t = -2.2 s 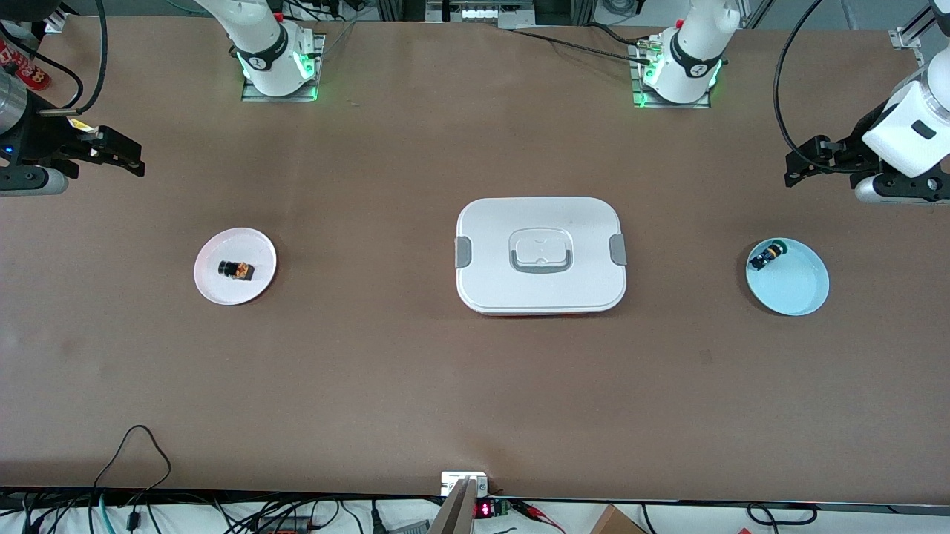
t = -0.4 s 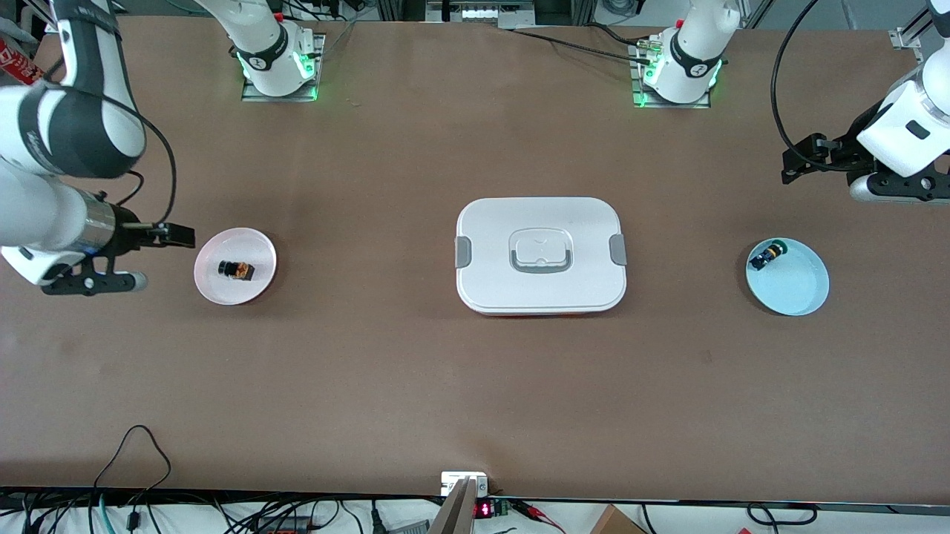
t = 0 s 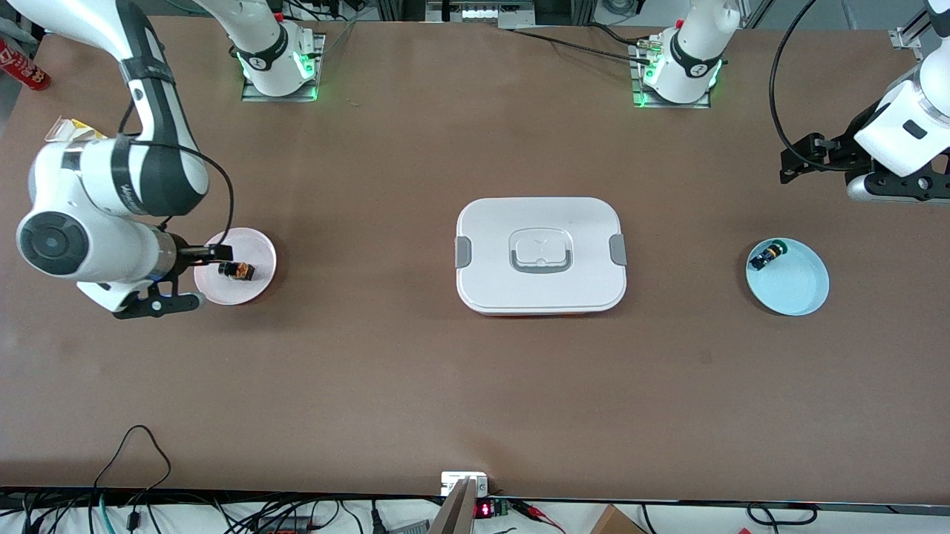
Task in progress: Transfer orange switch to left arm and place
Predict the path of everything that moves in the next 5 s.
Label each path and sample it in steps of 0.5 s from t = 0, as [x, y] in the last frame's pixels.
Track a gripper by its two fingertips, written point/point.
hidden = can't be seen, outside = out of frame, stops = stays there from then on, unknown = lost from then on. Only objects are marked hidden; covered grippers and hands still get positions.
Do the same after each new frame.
orange and black switch: [236, 270] [236, 270] [236, 270] [236, 270] [236, 270] [236, 270] [236, 270] [236, 270] [234, 272] [230, 276] [257, 273]
robot's left gripper: [784, 178]/[843, 181] [771, 181]/[830, 186] [767, 190]/[826, 194] stops
robot's right gripper: [173, 262]/[222, 257] [190, 275]/[234, 272] [189, 276]/[231, 274] [200, 276]/[241, 273] [205, 274]/[245, 273] [209, 269]/[248, 269] [214, 265]/[252, 265] [216, 264]/[249, 265] [218, 268]/[247, 268] [218, 274]/[248, 269] [232, 282]/[264, 266]

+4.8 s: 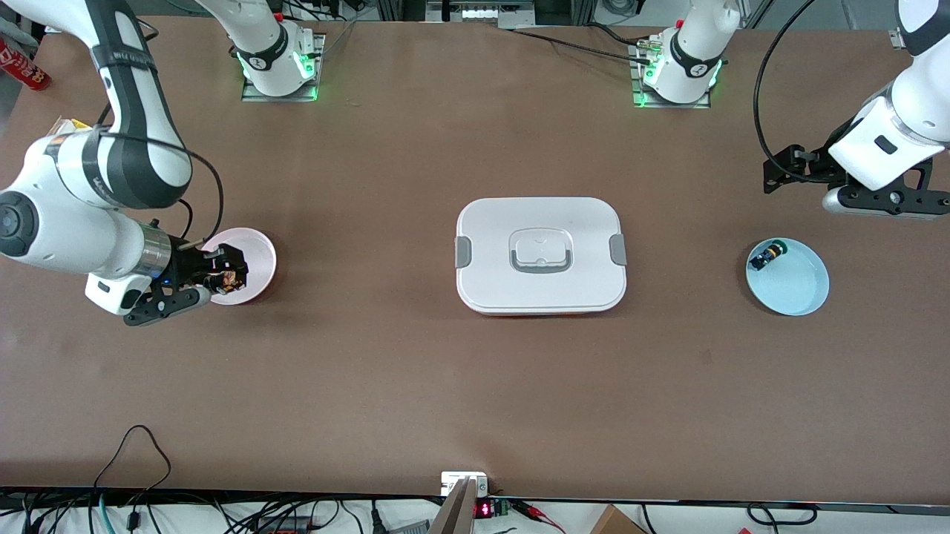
orange and black switch: [227, 279] [288, 266] [356, 223] [423, 182] [479, 164] [507, 165] [513, 168] stops
robot's left gripper: [767, 188]/[826, 193] [759, 185]/[816, 190] [738, 157]/[790, 166] [669, 109]/[701, 126] [598, 132]/[617, 148] [578, 133]/[584, 156] [532, 143]/[532, 168] [517, 144]/[517, 167] [509, 149]/[509, 161] stops
robot's right gripper: [212, 280]/[243, 269] [274, 274]/[303, 250] [350, 241]/[362, 199] [426, 207]/[426, 161] [493, 184]/[490, 136] [518, 195]/[516, 148] [522, 193]/[520, 147] [522, 193]/[520, 147] [521, 194]/[520, 148] [521, 196]/[519, 146] [516, 203]/[514, 141]

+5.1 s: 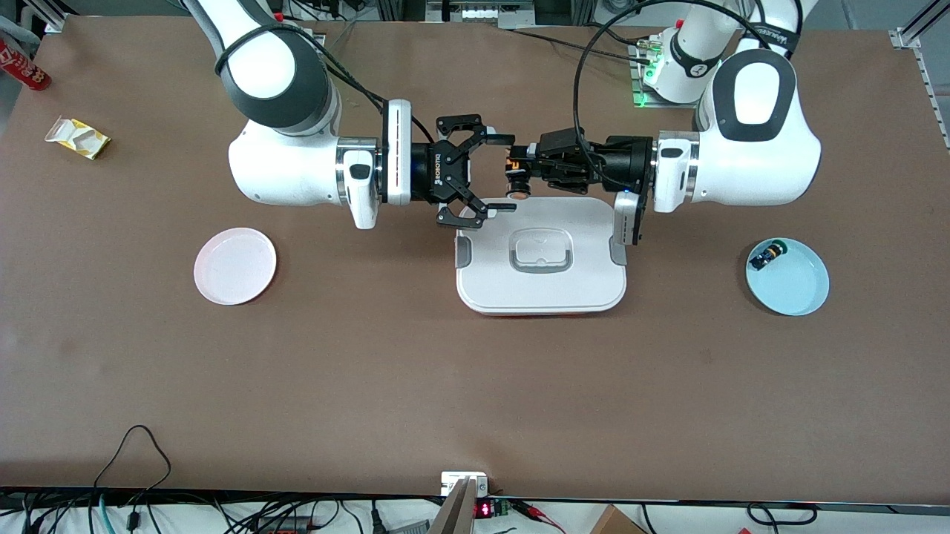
orange and black switch: [518, 171] [573, 204] [623, 236] hidden hidden hidden [791, 285] stops
robot's left gripper: [513, 154]/[518, 168] [557, 185]/[569, 200] [638, 213]/[648, 232] [730, 248]/[733, 268] [797, 277]/[797, 296] [812, 274]/[812, 291] [802, 269]/[803, 285] [799, 275]/[800, 292] [802, 264]/[804, 301] [813, 235]/[818, 278] [760, 195]/[782, 236]
robot's right gripper: [515, 204]/[514, 142] [483, 219]/[482, 157] [368, 256]/[365, 196] [345, 248]/[347, 204] [310, 260]/[333, 243] [242, 231]/[282, 232] [155, 213]/[204, 218] [88, 190]/[146, 192] [86, 173]/[143, 176] stops

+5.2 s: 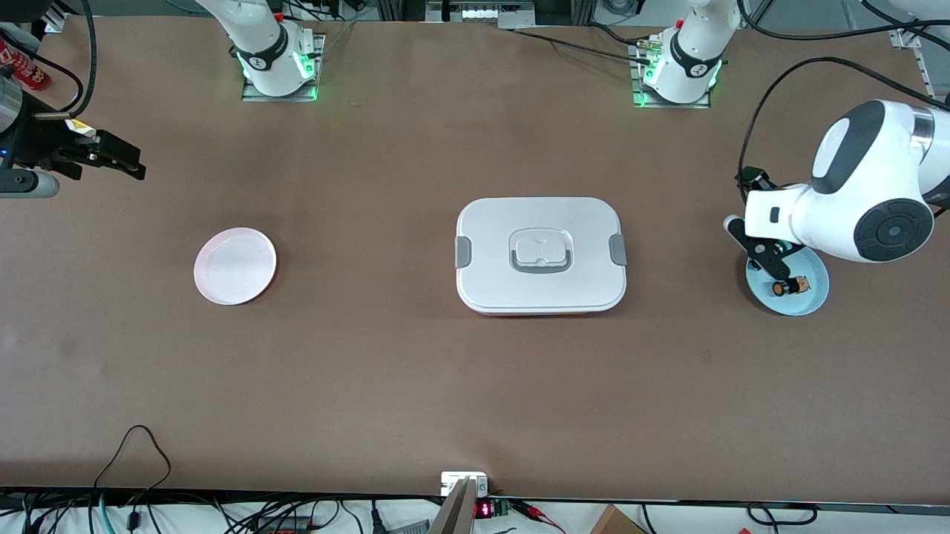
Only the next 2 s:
robot's left gripper: [744, 184]/[776, 218] [727, 175]/[774, 200] [758, 195]/[813, 202] [767, 188]/[822, 193] [766, 189]/[821, 193]

